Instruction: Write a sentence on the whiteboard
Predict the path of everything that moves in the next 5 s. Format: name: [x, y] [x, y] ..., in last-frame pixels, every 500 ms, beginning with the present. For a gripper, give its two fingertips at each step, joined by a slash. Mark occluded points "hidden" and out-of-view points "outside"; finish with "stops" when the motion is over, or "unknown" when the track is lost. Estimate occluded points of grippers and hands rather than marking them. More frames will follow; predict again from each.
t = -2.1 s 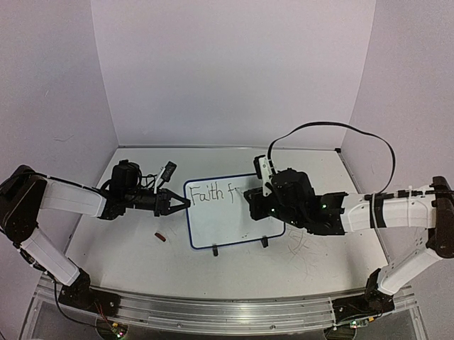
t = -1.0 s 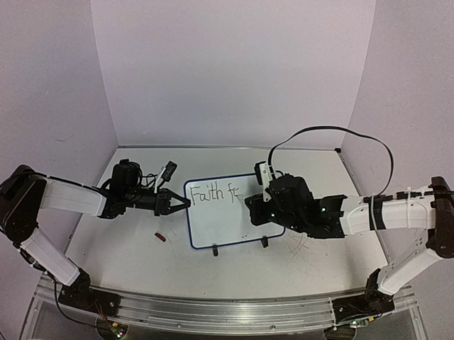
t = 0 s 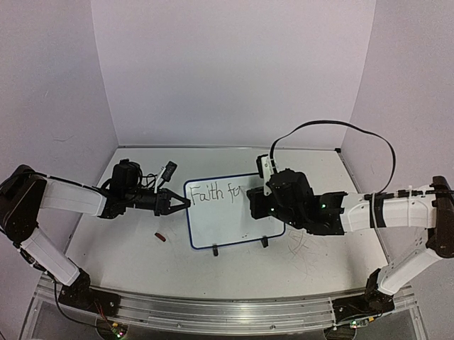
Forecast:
whiteboard marker: [249, 195] [251, 195] [253, 195] [250, 198] [253, 198] [254, 197] [255, 196] [251, 197] [254, 202] [261, 192] [260, 190]
right gripper: [248, 191]/[246, 195] [250, 192]/[248, 196] [252, 192]/[250, 196] [250, 193]/[248, 198] [253, 193]/[250, 198] [253, 193]/[251, 197] [254, 192]/[252, 196] [251, 193]/[249, 197] [253, 198]/[251, 202] [261, 188]/[258, 192] [259, 186]/[257, 190]

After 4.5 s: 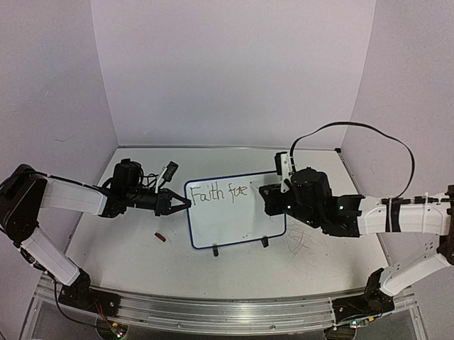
whiteboard marker: [262, 191] [260, 190] [258, 188] [257, 198] [260, 202] [262, 195] [264, 194] [261, 194] [260, 196] [264, 200] [266, 203]
right gripper: [261, 187]/[259, 191] [259, 186]/[257, 190] [257, 185]/[255, 189] [256, 194]/[254, 198] [260, 197]/[258, 202] [262, 191]/[260, 195] [263, 190]/[261, 194] [260, 190]/[258, 195] [260, 192]/[258, 196] [264, 196]/[262, 200] [266, 199]/[264, 203]

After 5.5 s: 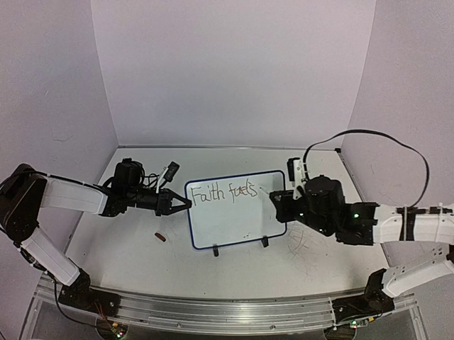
whiteboard marker: [272, 196] [277, 195] [276, 195] [261, 202] [241, 213] [228, 219] [214, 220] [214, 224] [213, 225] [209, 227] [213, 228]
right gripper: [272, 193]/[270, 197] [277, 192]/[275, 196] [275, 192]/[273, 196] [260, 200]/[258, 204] [240, 211]/[238, 215] [227, 217]/[225, 221] [213, 218]/[211, 222] [213, 220]/[211, 225] [211, 221]/[209, 225] [208, 224]/[206, 228] [211, 225]/[209, 229]

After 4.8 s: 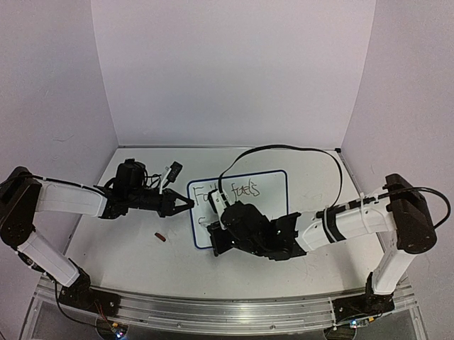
whiteboard marker: [211, 229] [217, 226] [219, 225] [219, 225] [218, 226] [217, 228] [217, 230] [219, 230] [220, 229] [220, 227] [220, 225]
right gripper: [209, 226]/[206, 230] [215, 223]/[213, 227] [218, 221]/[216, 225] [218, 220]/[216, 225] [217, 222]/[215, 226] [216, 223]/[214, 228] [217, 225]/[215, 230] [219, 226]/[217, 230] [220, 225]/[218, 229] [220, 223]/[217, 227] [219, 221]/[217, 225]

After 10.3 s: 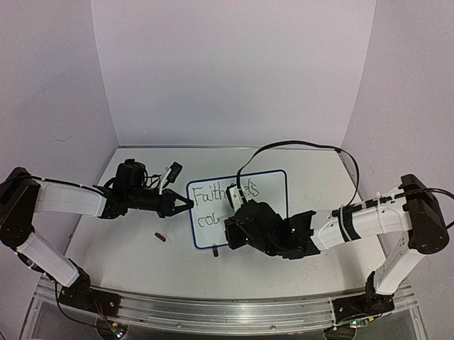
whiteboard marker: [227, 225] [228, 221] [228, 223] [229, 227] [238, 225] [237, 226] [233, 227] [236, 223] [229, 219] [232, 221] [234, 225]
right gripper: [226, 220]/[224, 225] [227, 217]/[225, 221] [227, 219]/[225, 223] [228, 223]/[226, 227] [236, 222]/[234, 226] [236, 222]/[233, 227] [232, 224]/[230, 228] [234, 220]/[232, 224] [228, 215]/[226, 220] [230, 217]/[228, 221] [232, 221]/[230, 225]

